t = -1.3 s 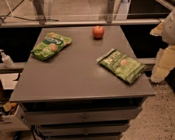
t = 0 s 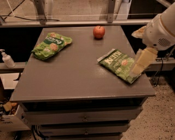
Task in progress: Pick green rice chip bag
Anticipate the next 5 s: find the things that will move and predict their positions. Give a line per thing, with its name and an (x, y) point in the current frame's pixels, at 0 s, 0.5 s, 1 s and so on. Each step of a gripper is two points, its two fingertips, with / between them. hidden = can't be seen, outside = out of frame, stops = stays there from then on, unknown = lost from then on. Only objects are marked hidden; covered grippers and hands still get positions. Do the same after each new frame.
robot gripper: (133, 75)/(133, 35) (120, 70)/(122, 32) (114, 69)/(119, 31) (95, 66)/(102, 29) (78, 62)/(84, 27) (73, 61)/(78, 27) (66, 62)/(69, 27) (57, 61)/(58, 28) (50, 60)/(51, 31) (45, 58)/(46, 36) (45, 55)/(46, 40)

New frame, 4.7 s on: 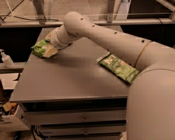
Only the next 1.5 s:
green rice chip bag: (51, 44) (51, 43) (50, 40) (43, 30)
robot gripper: (44, 56)/(45, 39) (44, 52)/(45, 39) (43, 44)/(44, 36) (36, 31)/(38, 23)

